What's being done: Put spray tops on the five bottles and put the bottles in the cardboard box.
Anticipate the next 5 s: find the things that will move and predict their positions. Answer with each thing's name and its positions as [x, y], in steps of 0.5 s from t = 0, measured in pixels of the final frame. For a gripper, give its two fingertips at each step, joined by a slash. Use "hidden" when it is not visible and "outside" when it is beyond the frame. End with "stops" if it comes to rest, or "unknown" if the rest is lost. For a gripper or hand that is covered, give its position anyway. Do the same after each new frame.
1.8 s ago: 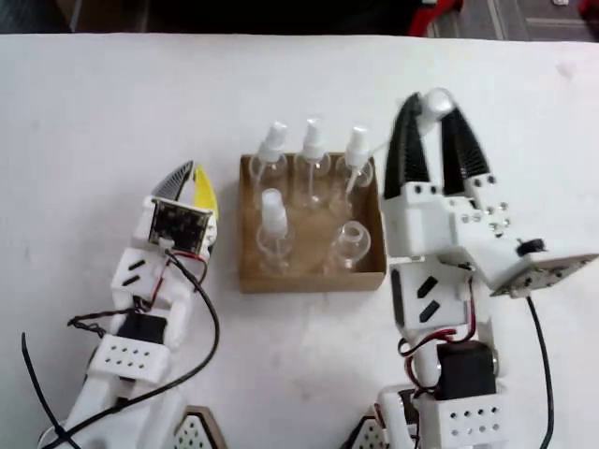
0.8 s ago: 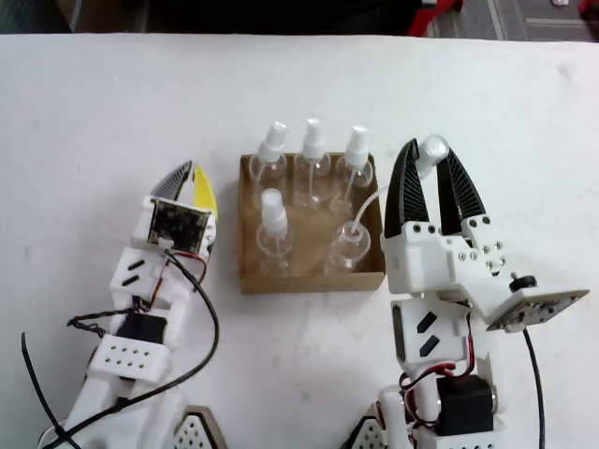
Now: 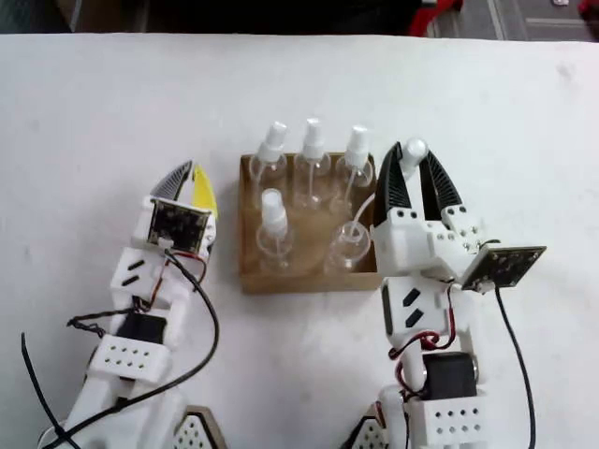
white spray top with tube: [404, 167] [392, 179] [368, 193] [366, 203] [368, 216] [369, 228] [362, 226] [357, 223] stops
left gripper: [192, 161]/[198, 164] [192, 161]/[198, 164] [192, 161]/[198, 164] [192, 161]/[198, 164] [192, 161]/[198, 164] [192, 161]/[198, 164] [192, 161]/[198, 164] [182, 156]/[189, 158] [158, 143]/[165, 144] [134, 129]/[141, 131] [108, 140]/[114, 141]
right gripper: [398, 142]/[426, 148] [383, 158]/[409, 163] [356, 173]/[381, 175] [355, 179]/[380, 181] [354, 188]/[386, 186] [353, 197]/[392, 190] [345, 201]/[388, 191] [362, 202]/[404, 192] [420, 200]/[453, 194] [477, 198]/[503, 197] [505, 205]/[522, 208]

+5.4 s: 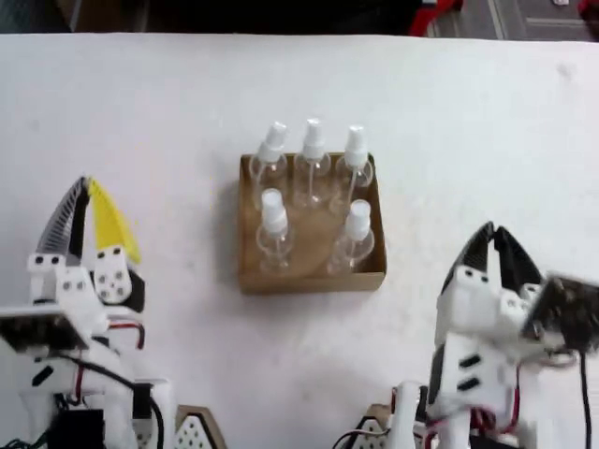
left gripper: [83, 177]/[91, 178] [130, 203]/[137, 203] [148, 246]/[154, 247] [152, 283]/[158, 284] [152, 301]/[158, 303] stops
right gripper: [490, 222]/[500, 226] [455, 236]/[463, 239] [439, 259]/[447, 262] [428, 280]/[436, 283] [417, 305]/[424, 308] [412, 315]/[420, 317] stops

